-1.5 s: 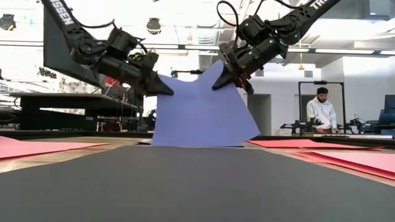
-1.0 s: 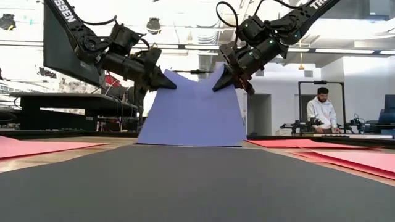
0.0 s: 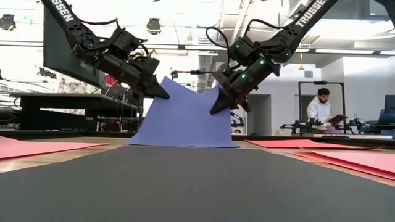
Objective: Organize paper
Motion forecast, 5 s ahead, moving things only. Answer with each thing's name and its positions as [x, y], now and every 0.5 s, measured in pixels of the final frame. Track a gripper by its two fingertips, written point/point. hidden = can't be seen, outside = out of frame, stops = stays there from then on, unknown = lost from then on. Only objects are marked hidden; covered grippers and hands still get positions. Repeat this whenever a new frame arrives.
blue paper sheet: [187, 118] [188, 118] [189, 118] [189, 119] [190, 120] [189, 120] [188, 120] [186, 123] [183, 131] [180, 138] [178, 143]
robot's left gripper: [168, 97]/[168, 97] [167, 98]/[167, 98] [165, 101]/[165, 101] [165, 101]/[165, 101] [165, 101]/[165, 101] [164, 101]/[164, 101] [164, 101]/[164, 101] [161, 105]/[163, 103] [160, 106]/[163, 105] [153, 111]/[157, 109] [156, 108]/[153, 107]
robot's right gripper: [210, 113]/[210, 113] [210, 112]/[210, 112] [210, 113]/[210, 113] [210, 113]/[210, 113] [212, 115]/[212, 115] [213, 115]/[213, 115] [211, 114]/[214, 116] [211, 114]/[215, 117] [212, 114]/[218, 118] [214, 113]/[221, 117] [220, 74]/[224, 77]

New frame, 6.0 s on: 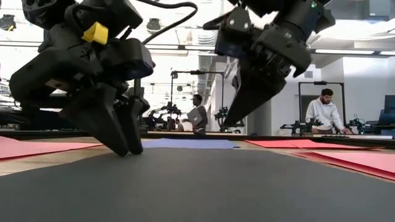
robot's left gripper: [132, 159]/[119, 159] [120, 143]/[103, 141] [161, 98]/[153, 100] [154, 124]/[154, 124] [139, 132]/[139, 132] [131, 141]/[131, 141] [132, 141]/[132, 141] [116, 147]/[116, 147] [124, 146]/[124, 146] [128, 146]/[128, 146] [132, 144]/[132, 144]
robot's right gripper: [228, 124]/[228, 124] [209, 94]/[209, 94] [213, 110]/[213, 110] [214, 134]/[214, 134] [219, 135]/[219, 135] [221, 143]/[221, 143] [232, 152]/[232, 152] [232, 152]/[232, 152] [231, 152]/[231, 152] [234, 153]/[234, 153] [236, 153]/[236, 153]

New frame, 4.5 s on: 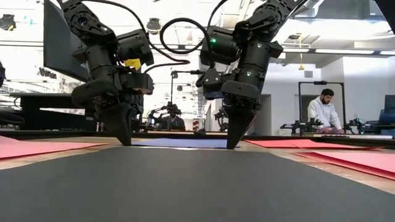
robot's left gripper: [128, 146]/[128, 146] [132, 144]/[132, 144] [138, 142]/[138, 142] [138, 142]/[138, 142] [138, 142]/[138, 142] [138, 142]/[138, 142] [138, 142]/[138, 142] [130, 143]/[130, 143] [125, 89]/[125, 89] [29, 97]/[29, 97] [1, 76]/[1, 76]
robot's right gripper: [234, 153]/[234, 153] [236, 153]/[236, 153] [238, 153]/[238, 153] [235, 152]/[235, 152] [236, 152]/[236, 152] [236, 148]/[236, 148] [234, 145]/[234, 145] [232, 134]/[232, 134] [218, 97]/[218, 97] [203, 67]/[203, 67] [208, 117]/[208, 117]

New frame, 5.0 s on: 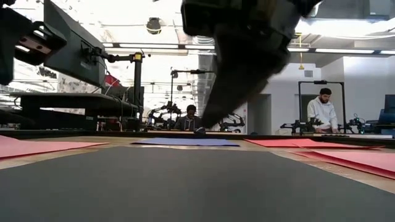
robot's left gripper: [1, 76]/[1, 76] [25, 66]/[25, 66] [29, 67]/[29, 67] [29, 68]/[29, 68] [29, 68]/[29, 68] outside outside outside outside outside outside
robot's right gripper: [208, 117]/[208, 117] [209, 136]/[209, 136] [211, 158]/[211, 158] [206, 159]/[206, 159] [197, 144]/[197, 144] [107, 39]/[107, 39] [41, 91]/[45, 92] [10, 133]/[26, 115] [26, 139]/[37, 116] [45, 149]/[52, 125] [47, 149]/[53, 125]

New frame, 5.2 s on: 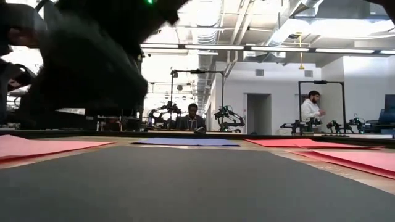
pink paper sheet: [33, 147] [34, 148] [35, 148] [35, 145] [34, 143] [34, 139] [33, 135] [32, 124] [32, 120] [40, 105] [57, 82]
robot's left gripper: outside outside outside outside outside outside outside outside [19, 111]/[19, 111] [16, 8]/[16, 8] outside
robot's right gripper: [31, 115]/[41, 93] [6, 67]/[23, 52] [46, 132]/[52, 108] [55, 156]/[58, 130] [43, 145]/[51, 121] [34, 147]/[43, 121] [50, 135]/[57, 110] [58, 126]/[60, 119] [54, 117]/[54, 117] [58, 106]/[58, 106] [76, 28]/[76, 28]

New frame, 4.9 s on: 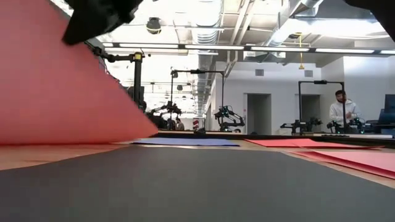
pink paper sheet: [49, 86] [84, 76] [144, 39] [191, 12] [216, 6] [240, 0] [268, 0] [268, 0] [267, 0] [271, 1] [278, 3]
robot's left gripper: outside outside outside outside outside [64, 5]/outside [162, 17]/[156, 4] [203, 3]/outside outside outside outside
robot's right gripper: [65, 40]/[65, 40] [101, 1]/[101, 1] outside outside outside outside outside outside outside outside outside

